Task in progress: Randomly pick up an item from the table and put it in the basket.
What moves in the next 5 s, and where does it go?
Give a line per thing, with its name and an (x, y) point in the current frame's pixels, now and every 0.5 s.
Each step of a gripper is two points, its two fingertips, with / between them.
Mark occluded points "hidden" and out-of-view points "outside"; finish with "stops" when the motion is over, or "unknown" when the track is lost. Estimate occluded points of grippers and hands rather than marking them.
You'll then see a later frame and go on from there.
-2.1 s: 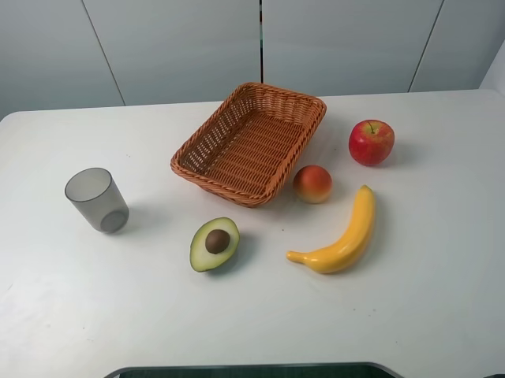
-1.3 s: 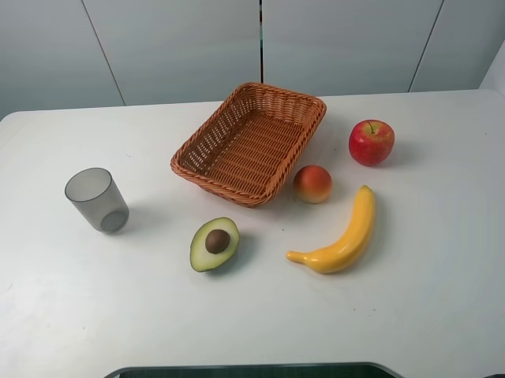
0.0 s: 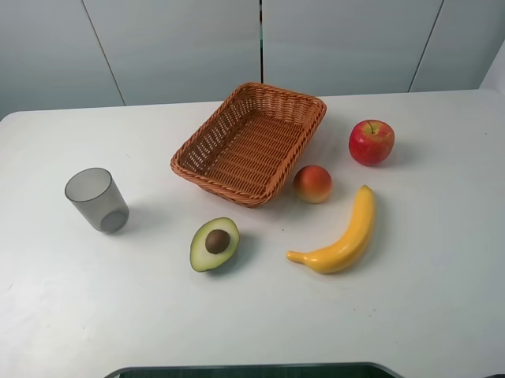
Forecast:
black robot gripper: outside (393, 137)/(476, 124) (277, 187)/(352, 192) (199, 216)/(273, 215) (177, 242)/(247, 241) (186, 229)/(254, 233) (187, 233)/(257, 241) (185, 235)/(253, 245) (183, 239)/(248, 247) (191, 243)/(240, 249) (189, 234)/(239, 237)

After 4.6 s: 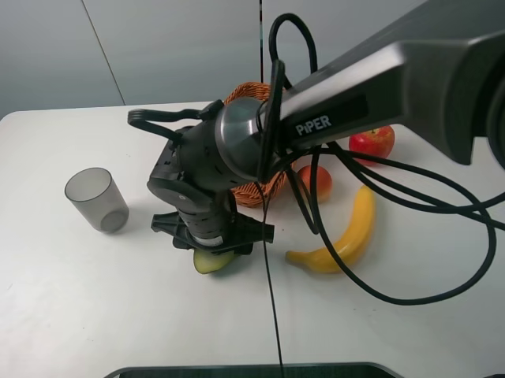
halved avocado with pit: (216, 247) (214, 231) (211, 215) (215, 189) (246, 122) (253, 134) (249, 142) (234, 145) (230, 149) stops
black robot gripper: (192, 243)/(240, 249) (188, 231)/(238, 233) (183, 219)/(237, 217) (187, 194)/(241, 191) (222, 123)/(266, 126) (232, 136)/(271, 133) (233, 140)/(279, 131) (241, 132)/(303, 122) (270, 128)/(331, 125) outside outside

